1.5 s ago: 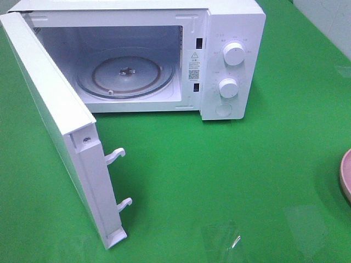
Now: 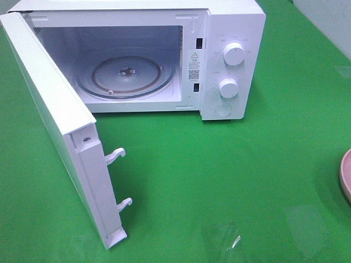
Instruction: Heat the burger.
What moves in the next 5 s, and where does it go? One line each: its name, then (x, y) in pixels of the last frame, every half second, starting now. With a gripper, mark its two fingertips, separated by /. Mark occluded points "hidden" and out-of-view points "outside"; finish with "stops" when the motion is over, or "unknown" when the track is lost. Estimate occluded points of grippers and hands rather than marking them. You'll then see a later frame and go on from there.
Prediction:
white microwave door: (63, 125) (63, 125) (63, 125) (63, 125) (63, 125) (63, 125) (63, 125) (87, 107) (110, 81) (114, 70) (113, 69)
black robot gripper: outside outside outside outside outside outside (16, 84)/(14, 108) (45, 84)/(44, 108) (84, 73)/(89, 94) (119, 64)/(128, 84) (155, 63)/(166, 82)

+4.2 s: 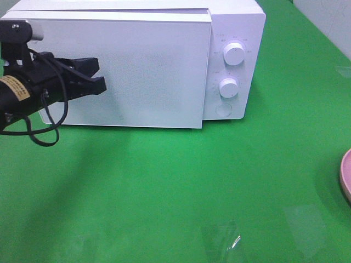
black robot gripper: (98, 65)/(105, 85) (133, 64)/(143, 83) (169, 63)/(181, 81) (180, 82)/(189, 100) (185, 106)/(190, 123) (131, 124)/(131, 151) outside outside outside outside outside

